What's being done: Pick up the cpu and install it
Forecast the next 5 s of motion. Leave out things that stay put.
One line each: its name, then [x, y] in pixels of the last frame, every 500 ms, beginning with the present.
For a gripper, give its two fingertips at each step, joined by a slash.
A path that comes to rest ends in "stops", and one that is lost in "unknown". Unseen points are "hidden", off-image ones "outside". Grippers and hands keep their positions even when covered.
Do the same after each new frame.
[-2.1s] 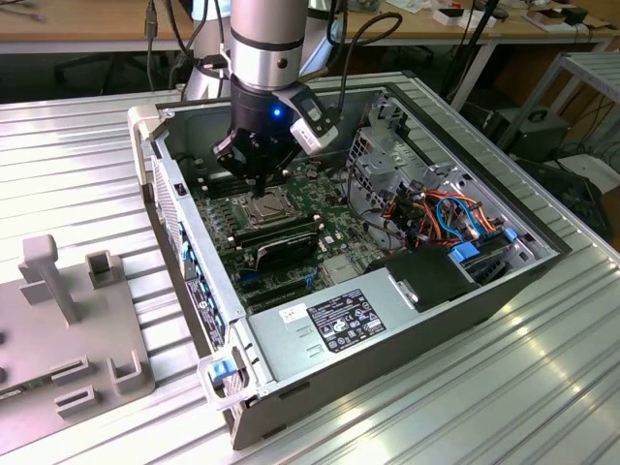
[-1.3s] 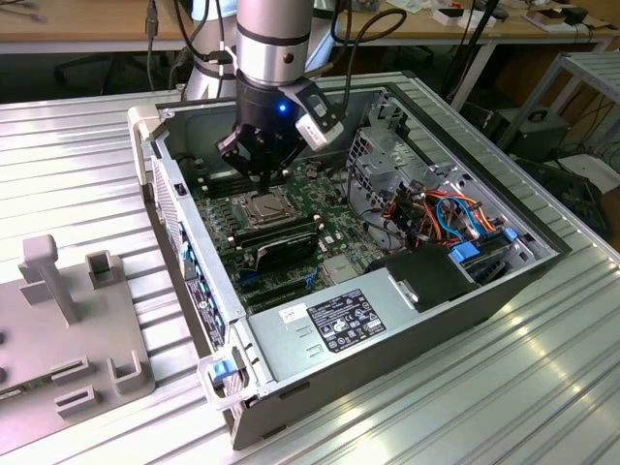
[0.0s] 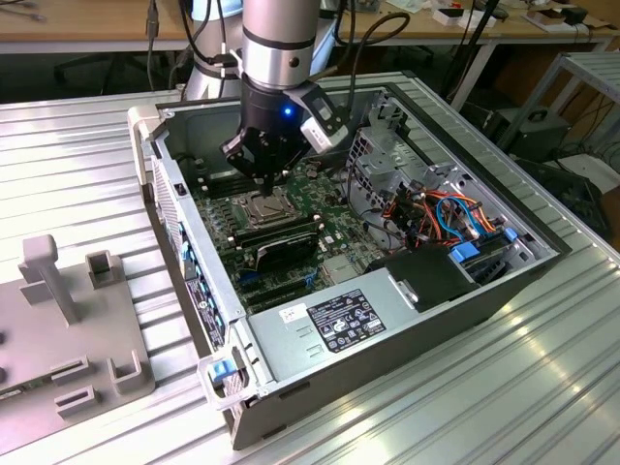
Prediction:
gripper: [267, 193]/[267, 193] [269, 196]/[268, 197] [271, 199]/[271, 199] [272, 202]/[271, 202] [272, 203]/[272, 203] [271, 207]/[271, 207] [268, 212]/[268, 212] [265, 216]/[265, 217] [261, 220]/[260, 220] stops

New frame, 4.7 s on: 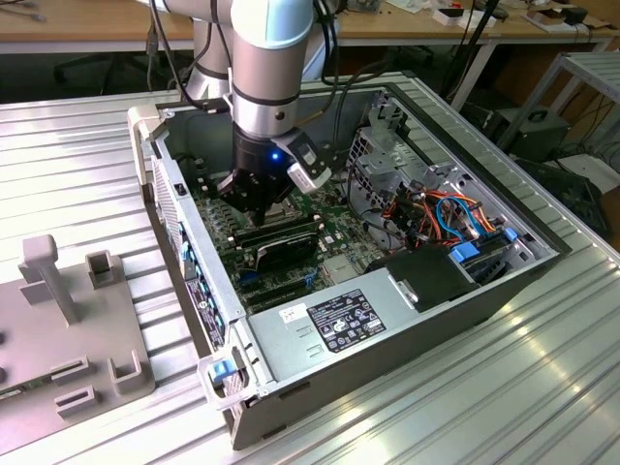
gripper: [259, 221]/[258, 221] [257, 222]/[257, 222] [257, 222]/[257, 223] [256, 222]/[256, 222] [254, 220]/[254, 221] [251, 221]/[251, 221] [251, 221]/[250, 221] [251, 216]/[251, 216] [252, 208]/[252, 209] [253, 204]/[252, 204] [253, 204]/[252, 204]

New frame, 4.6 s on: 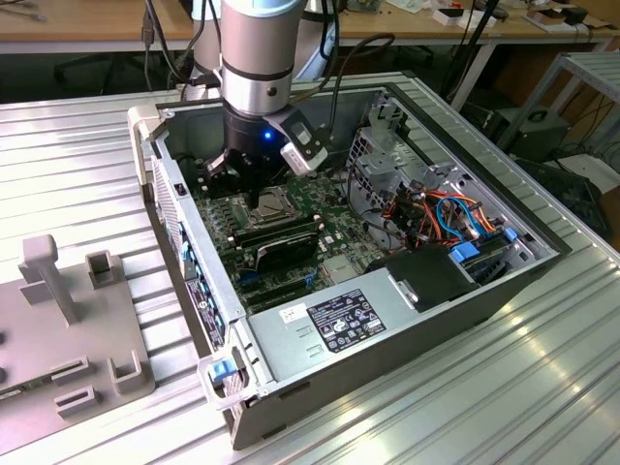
gripper: [253, 204]/[252, 204] [253, 203]/[252, 204] [253, 201]/[253, 201] [254, 200]/[254, 200] [258, 199]/[258, 199] [266, 198]/[265, 198] [270, 196]/[269, 196] [273, 192]/[273, 193] stops

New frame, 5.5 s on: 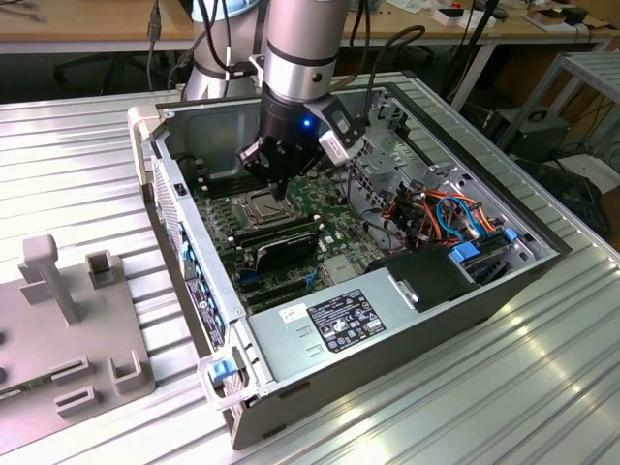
gripper: [279, 195]/[279, 196] [280, 197]/[280, 197] [278, 200]/[278, 200] [275, 202]/[274, 202] [275, 202]/[274, 202] [275, 202]/[274, 203] [275, 203]/[274, 204] [270, 210]/[270, 210] [267, 217]/[266, 217] stops

